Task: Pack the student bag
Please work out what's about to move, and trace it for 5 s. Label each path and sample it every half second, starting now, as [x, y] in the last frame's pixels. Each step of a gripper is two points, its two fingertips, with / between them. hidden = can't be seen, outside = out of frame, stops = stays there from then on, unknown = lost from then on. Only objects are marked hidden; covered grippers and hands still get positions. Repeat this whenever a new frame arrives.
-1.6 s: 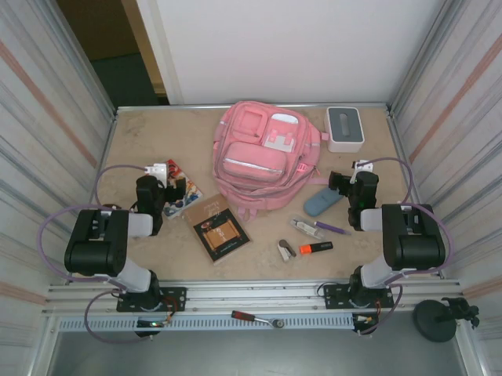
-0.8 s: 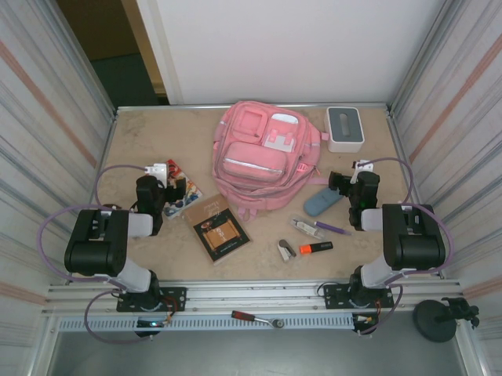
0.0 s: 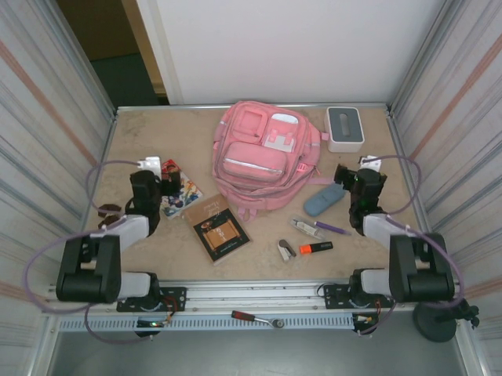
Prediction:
pink backpack: [265, 155] [266, 155] [267, 154] [268, 154] [250, 151] [240, 148] [240, 145] [237, 144] [233, 145] stops
robot's left gripper: [145, 172]/[173, 171] [192, 174]/[216, 169] [227, 198]/[249, 194] [238, 193]/[249, 190] [215, 171]/[216, 171] [184, 156]/[184, 155] [173, 156]/[186, 150] [228, 196]/[244, 203] [236, 191]/[247, 197] [242, 186]/[248, 189] [244, 183]/[250, 186]
robot's right gripper: [346, 165]/[373, 172] [336, 152]/[361, 163] [312, 152]/[328, 161] [313, 155]/[314, 155] [300, 156]/[301, 156] [269, 172]/[277, 177] [281, 159]/[295, 169] [284, 160]/[284, 160] [277, 152]/[277, 152] stops

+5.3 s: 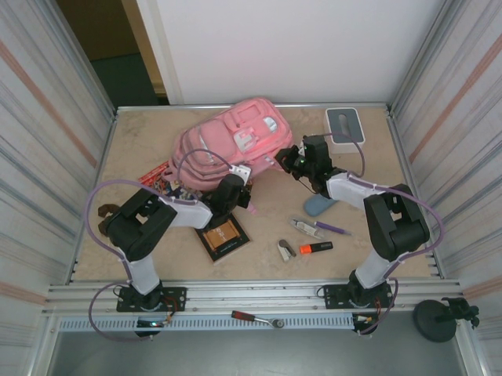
pink backpack: [231, 145] [235, 145] [236, 145] [240, 143] [243, 143] [246, 143] [252, 147] [252, 148] [252, 148] [252, 148] [256, 151]
robot's left gripper: [243, 182]/[248, 184] [244, 181]/[245, 182] [231, 181]/[231, 182] [229, 186]/[229, 186] [242, 185]/[243, 185] [242, 189]/[243, 190] [224, 188]/[225, 189] [227, 184]/[228, 184] [223, 183]/[223, 183] [212, 182]/[213, 182] [228, 187]/[228, 187]
robot's right gripper: [275, 156]/[275, 156] [279, 161]/[279, 161] [283, 164]/[283, 164] [288, 158]/[289, 161] [283, 164]/[294, 178] [279, 167]/[279, 167] [293, 163]/[302, 169] [251, 185]/[266, 170] [252, 178]/[252, 178] [256, 177]/[256, 177] [255, 186]/[262, 174]

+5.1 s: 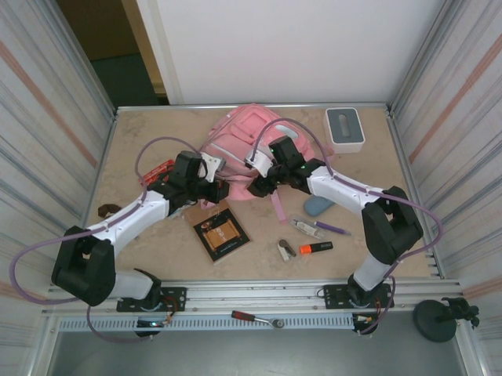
pink backpack: [256, 152] [256, 152] [260, 151] [264, 152] [265, 153] [265, 154] [266, 154] [266, 155] [265, 157] [263, 160] [261, 163]
robot's left gripper: [230, 188]/[231, 189] [223, 187]/[224, 187] [204, 183]/[205, 183] [213, 185]/[214, 185] [223, 191]/[224, 191] [226, 192]/[227, 192] [214, 186]/[215, 186] [209, 178]/[210, 178] [212, 182]/[213, 182] [213, 184]/[213, 184] [203, 177]/[203, 177]
robot's right gripper: [249, 186]/[256, 173] [246, 182]/[246, 182] [257, 181]/[257, 181] [264, 181]/[266, 177] [247, 188]/[255, 175] [242, 190]/[243, 188] [248, 188]/[248, 188] [252, 186]/[253, 185] [232, 181]/[239, 170] [226, 180]/[226, 180] [232, 175]/[232, 175]

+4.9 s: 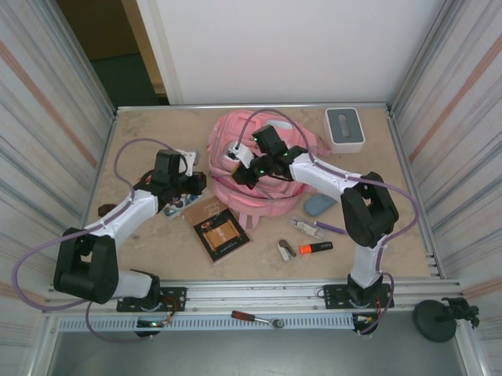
pink backpack: [261, 162] [258, 164] [257, 163] [261, 152] [267, 146] stops
brown and black book: [217, 228] [217, 228] [217, 228] [217, 228] [217, 228] [217, 228] [221, 228] [225, 226] [227, 218] [228, 209] [276, 173]
robot's left gripper: [204, 180]/[205, 180] [200, 166]/[201, 166] [198, 151]/[202, 150] [175, 179]/[191, 173] [178, 213]/[199, 207] [193, 230]/[209, 226] [200, 231]/[205, 229] [208, 224]/[210, 224] [210, 214]/[211, 213] [207, 206]/[207, 206] [199, 186]/[212, 183]
robot's right gripper: [232, 176]/[232, 176] [236, 170]/[236, 170] [233, 157]/[233, 157] [239, 126]/[239, 126] [241, 161]/[252, 154] [232, 222]/[248, 215] [231, 219]/[239, 218] [235, 218]/[246, 218] [233, 213]/[246, 213] [229, 204]/[231, 204] [270, 178]/[272, 179]

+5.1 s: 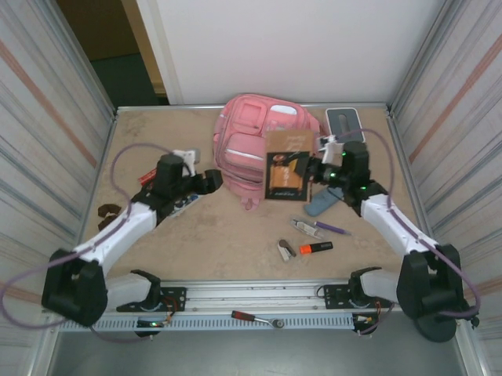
pink backpack: [267, 146] [260, 149] [253, 152] [246, 155] stops
brown and black book: [288, 164] [294, 157] [301, 149] [307, 142] [312, 144] [319, 144] [320, 149] [321, 157] [296, 166] [272, 158] [267, 153]
robot's left gripper: [203, 176]/[221, 175] [218, 152]/[236, 154] [228, 166]/[232, 165] [226, 169]/[240, 180] [247, 163]/[256, 180] [255, 165]/[262, 182] [257, 169]/[264, 187] [257, 168]/[257, 169] [244, 134]/[245, 134] [247, 132]/[248, 133] [249, 131]/[250, 131]
robot's right gripper: [290, 165]/[291, 165] [314, 159]/[316, 160] [304, 149]/[305, 150] [306, 139]/[308, 141] [312, 142]/[315, 143] [321, 143]/[323, 144] [320, 150]/[323, 151] [323, 157]/[326, 158] [298, 169]/[299, 171] [269, 143]/[270, 146] [250, 134]/[254, 141]

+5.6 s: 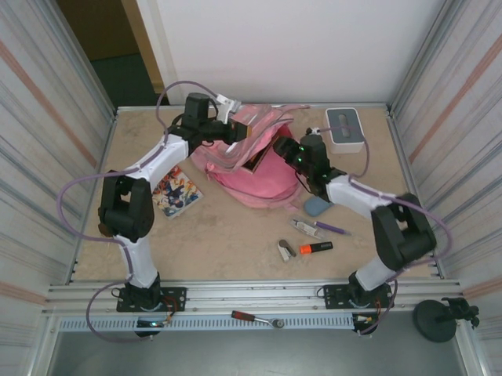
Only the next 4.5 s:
colorful comic book: [170, 189] [171, 189] [172, 189] [192, 208] [209, 224] [212, 222] [214, 221] [215, 217] [220, 203] [234, 192]
robot's left gripper: [249, 130]/[250, 130] [221, 154]/[238, 159] [182, 190]/[197, 185] [204, 222]/[222, 222] [178, 234]/[195, 226] [192, 231]/[196, 229] [199, 220]/[201, 219] [201, 214]/[202, 213] [199, 207]/[200, 206] [194, 198]/[206, 194]
robot's right gripper: [278, 141]/[289, 150] [283, 157]/[301, 158] [238, 186]/[254, 181] [244, 190]/[260, 185] [221, 222]/[235, 219] [221, 218]/[231, 219] [226, 214]/[238, 216] [222, 212]/[232, 216] [223, 202]/[225, 203] [259, 175]/[261, 176]

